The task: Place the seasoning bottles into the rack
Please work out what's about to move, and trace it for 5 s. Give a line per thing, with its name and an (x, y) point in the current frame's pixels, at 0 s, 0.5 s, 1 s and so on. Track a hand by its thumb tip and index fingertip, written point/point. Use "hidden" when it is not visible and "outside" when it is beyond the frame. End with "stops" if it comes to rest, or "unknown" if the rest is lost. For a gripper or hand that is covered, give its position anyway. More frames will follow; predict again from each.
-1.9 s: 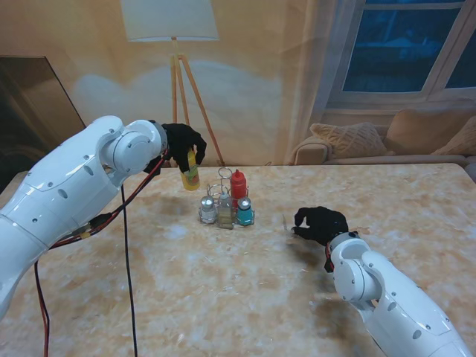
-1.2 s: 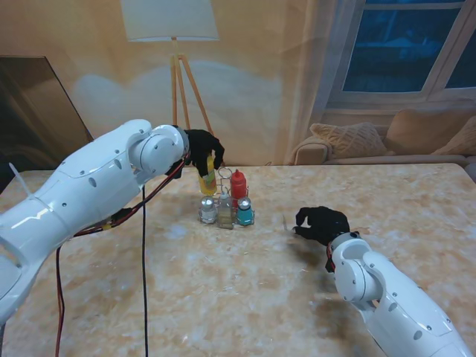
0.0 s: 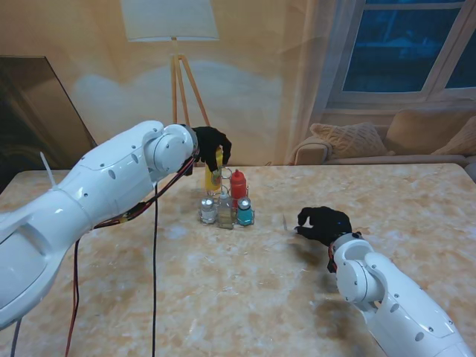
left black-gloved robot hand: (216, 174)/(225, 164) (216, 173)/(225, 162) (216, 173)/(225, 161) (215, 176)/(224, 165) (216, 176)/(224, 165) (216, 176)/(224, 165) (215, 174)/(222, 162) (211, 173)/(217, 159) (210, 173)/(215, 160) (211, 173)/(216, 160) (218, 171)/(224, 158)

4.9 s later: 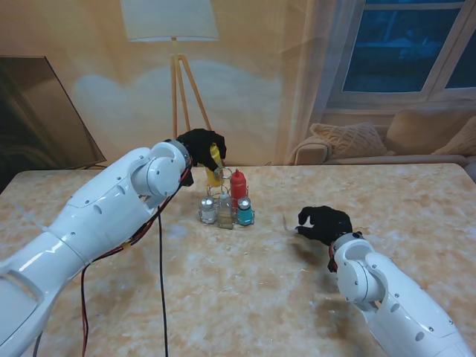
yellow squeeze bottle: (213, 166) (214, 173) (215, 181) (215, 185) (215, 188) stops
left black-gloved robot hand: (217, 171)/(223, 158) (218, 178)/(224, 165) (219, 186)/(226, 172) (219, 189)/(226, 177) (221, 188)/(226, 177) (222, 182)/(225, 171) (209, 167)/(212, 156) (184, 169)/(185, 156) (171, 189)/(169, 175) (171, 203)/(169, 189) (173, 208)/(171, 194)

